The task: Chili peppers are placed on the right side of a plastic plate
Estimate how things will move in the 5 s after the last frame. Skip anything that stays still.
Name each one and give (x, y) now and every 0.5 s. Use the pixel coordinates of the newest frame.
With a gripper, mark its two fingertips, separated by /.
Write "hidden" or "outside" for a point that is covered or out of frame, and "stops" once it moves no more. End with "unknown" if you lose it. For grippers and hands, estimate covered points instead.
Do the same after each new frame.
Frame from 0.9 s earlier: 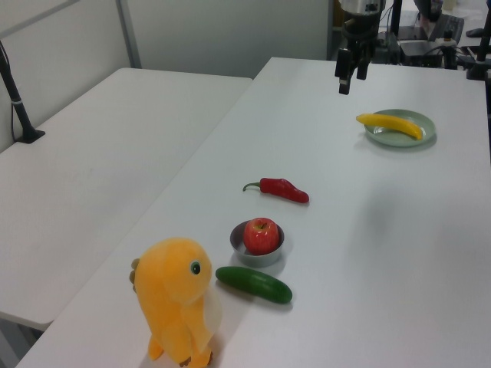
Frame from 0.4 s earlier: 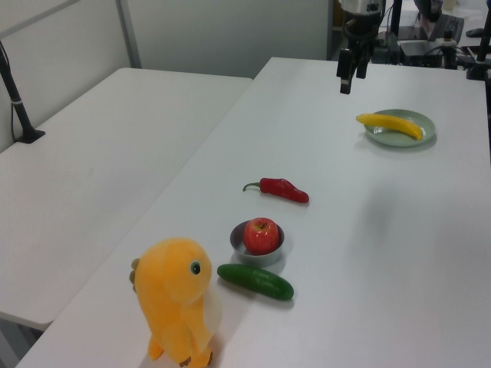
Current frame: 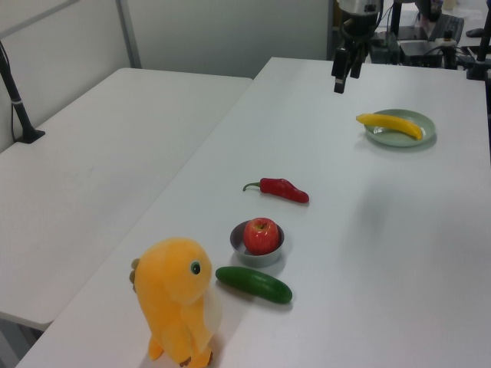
red chili pepper: (282, 190) (282, 190) (282, 190) (282, 190) (282, 190) (281, 189) (281, 181) (309, 134) (347, 96) (387, 78) (398, 88)
robot gripper: (338, 92)/(354, 77) (314, 118)/(330, 104) (288, 150)/(308, 137) (272, 178)/(293, 166) (269, 196)/(288, 183) (273, 195)/(286, 186) (276, 184)/(285, 176) (304, 137)/(311, 130) (342, 101)/(348, 93) (382, 84)/(387, 77) (393, 92)/(398, 85)

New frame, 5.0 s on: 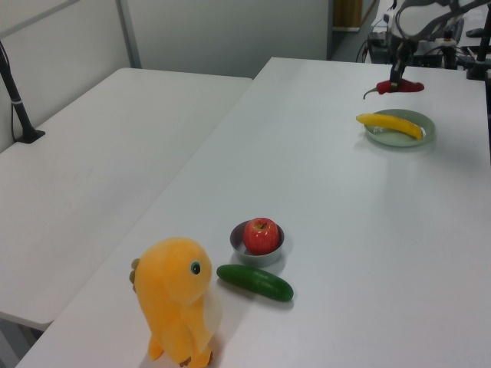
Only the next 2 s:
red chili pepper: (397, 87) (399, 97) (400, 107) stops
robot gripper: (393, 91)/(397, 84) (394, 102)/(399, 95) (391, 104)/(397, 93) (359, 96)/(371, 84) (331, 90)/(350, 77)

